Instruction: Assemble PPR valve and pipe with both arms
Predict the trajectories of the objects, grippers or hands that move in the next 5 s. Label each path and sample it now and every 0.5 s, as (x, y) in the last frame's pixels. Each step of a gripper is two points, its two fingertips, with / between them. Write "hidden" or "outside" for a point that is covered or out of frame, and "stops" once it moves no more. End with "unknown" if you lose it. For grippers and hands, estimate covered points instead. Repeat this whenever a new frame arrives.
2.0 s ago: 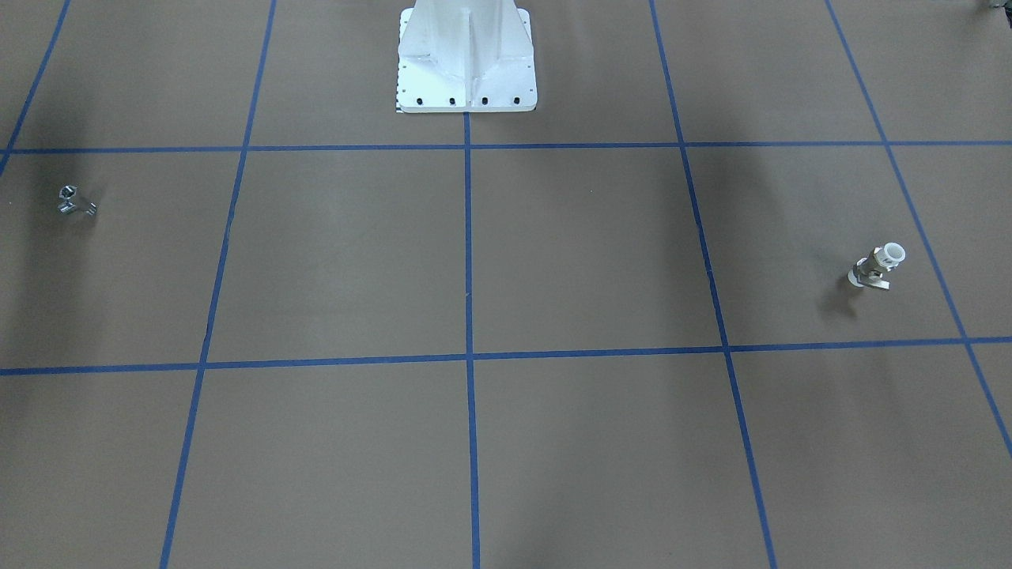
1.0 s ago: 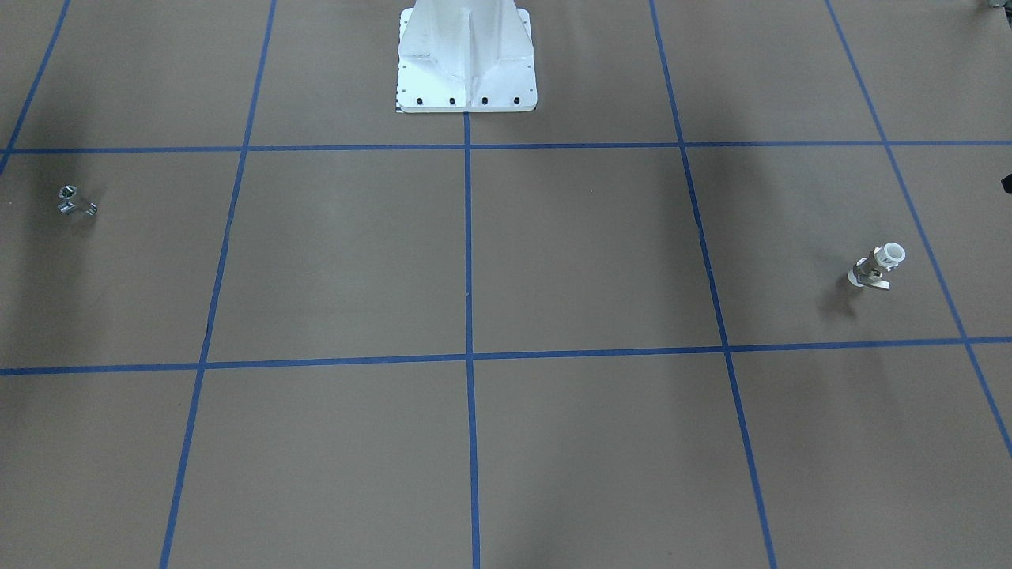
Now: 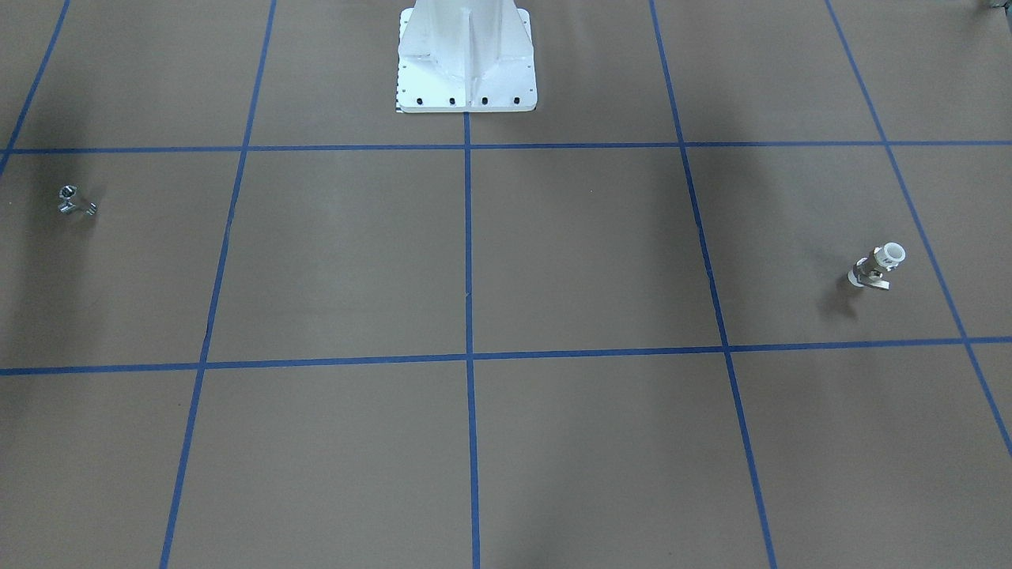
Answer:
white PPR valve: (874, 267) (874, 267) (874, 267) (874, 267) (874, 267) (874, 267) (868, 270) (851, 277) (826, 284) (669, 276) (548, 274)
robot's left gripper: outside outside/(960, 203) (958, 234)/(902, 227) (944, 250)/(889, 242) (922, 253)/(870, 244) (915, 255)/(867, 247) (909, 256)/(870, 249) (892, 260)/(871, 256) (847, 267)/(826, 266) (683, 259)/(662, 261) (530, 261)/(507, 264)

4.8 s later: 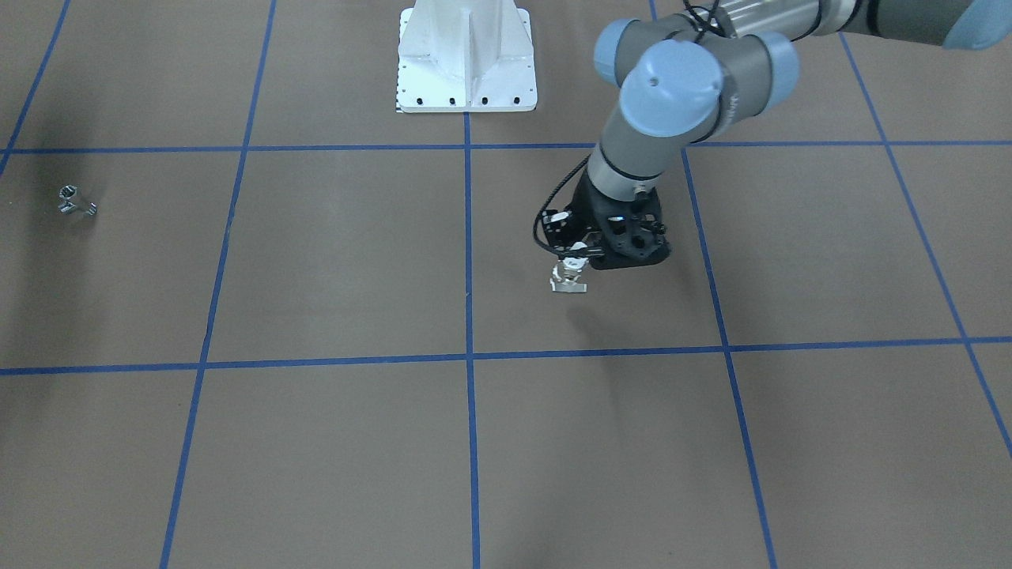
white PPR valve: (571, 270) (517, 278) (465, 286) stops
robot's left gripper: (588, 252)/(565, 253) (488, 269)/(465, 272) (478, 267)/(455, 270) (477, 266)/(455, 269) (478, 267)/(456, 270) (483, 265)/(451, 269) (501, 250)/(442, 256) (605, 203)/(549, 203) (660, 192)/(604, 192) (678, 187)/(623, 187) (682, 189)/(628, 192)
robot's right gripper: outside outside outside outside outside outside outside outside (50, 205)/outside (75, 198)/(15, 205) (92, 195)/(37, 197)

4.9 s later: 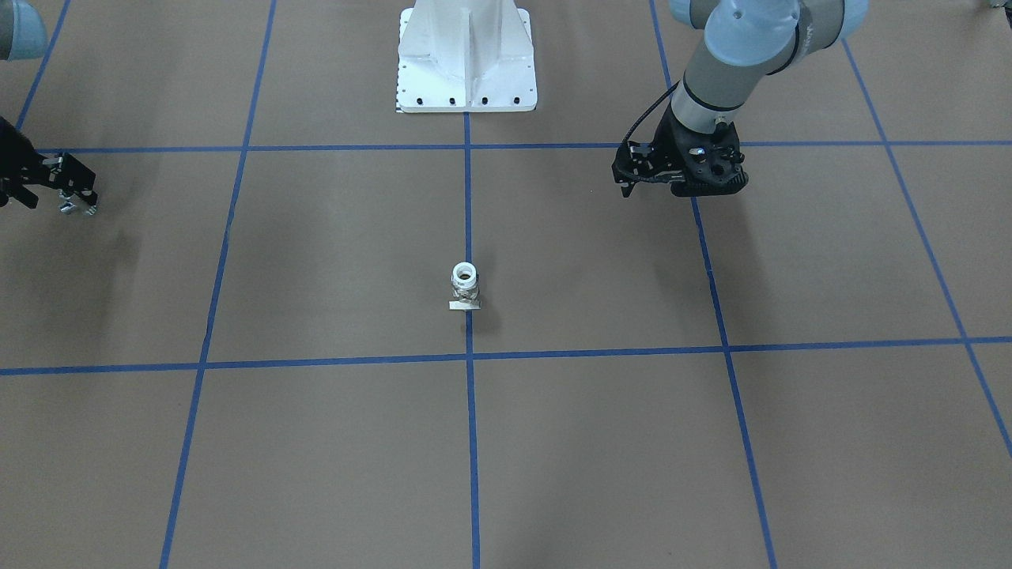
small chrome pipe fitting: (74, 201) (74, 201) (74, 201) (74, 201) (72, 206) (122, 215) (224, 227) (326, 240) (419, 254) (444, 258) (454, 260)
robot's left gripper: (682, 189)/(628, 192) (683, 190)/(628, 193) (684, 191)/(629, 194) (685, 191)/(630, 194) (685, 191)/(631, 194) (685, 191)/(630, 194) (691, 192)/(636, 197) (704, 191)/(650, 197) (710, 193)/(656, 199) stops
robot's right gripper: (91, 196)/(36, 198) (90, 191)/(38, 192) (96, 189)/(50, 191) (89, 188)/(61, 189) (80, 189)/(64, 189) (97, 218)/(80, 217) (181, 245)/(161, 242) (336, 230)/(317, 225) (440, 247)/(422, 241) (471, 257)/(454, 251) (475, 255)/(458, 249)

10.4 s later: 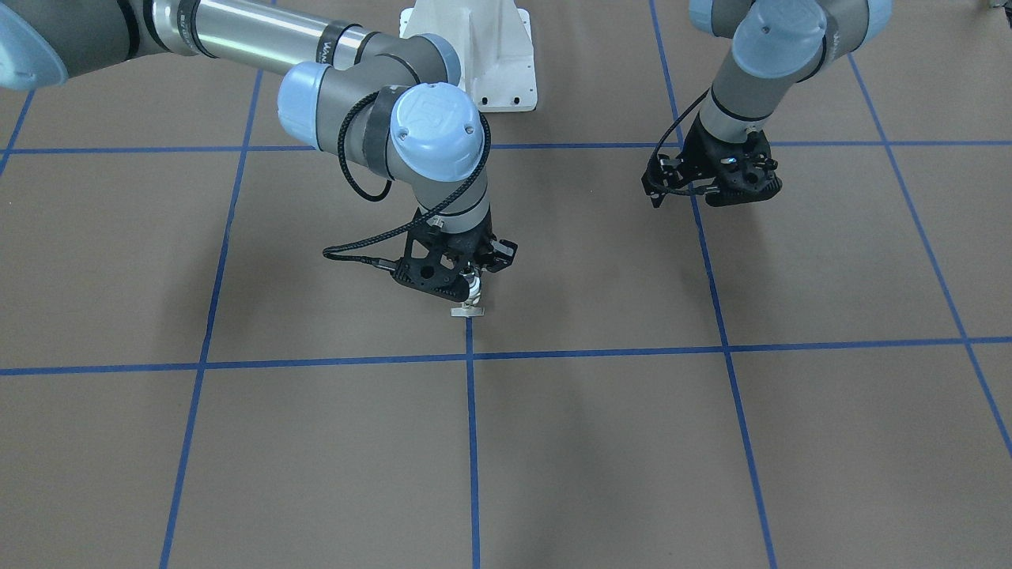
robot's left gripper: (711, 195)/(657, 202) (712, 195)/(658, 202) (713, 194)/(659, 200) (713, 193)/(659, 200) (729, 189)/(674, 196) (832, 175)/(773, 176) (978, 169)/(916, 160) outside/(968, 162) outside/(985, 163) outside/(996, 165) outside/(1006, 169)
robot's right gripper: (477, 269)/(460, 264) (483, 270)/(453, 261) (485, 269)/(452, 259) (490, 266)/(447, 253) (395, 245)/(336, 231) (203, 257)/(136, 252) (7, 247)/outside outside outside outside outside

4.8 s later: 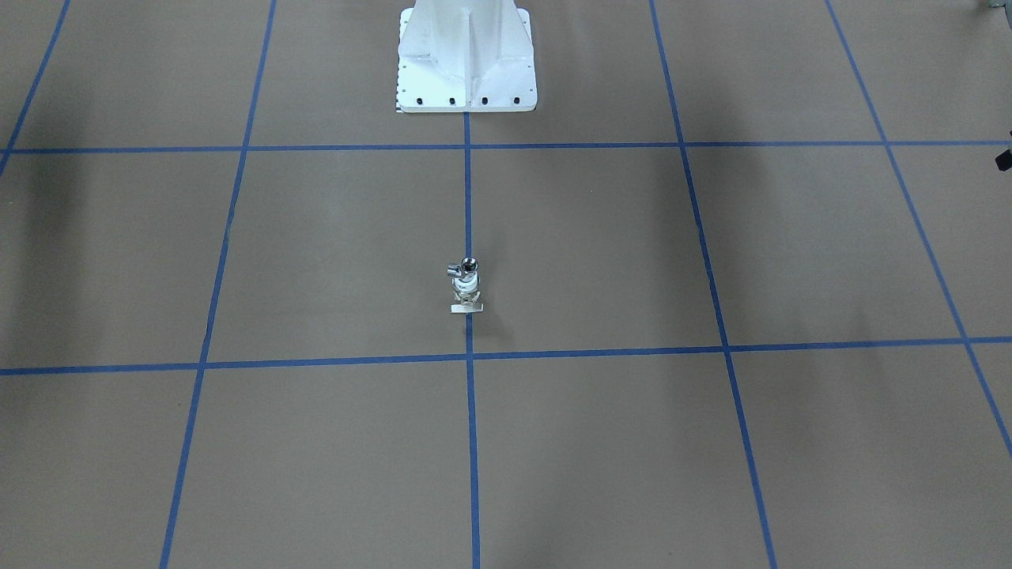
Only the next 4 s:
robot's left gripper: outside/(1000, 167) outside/(1009, 170) outside/(1009, 170) outside stops

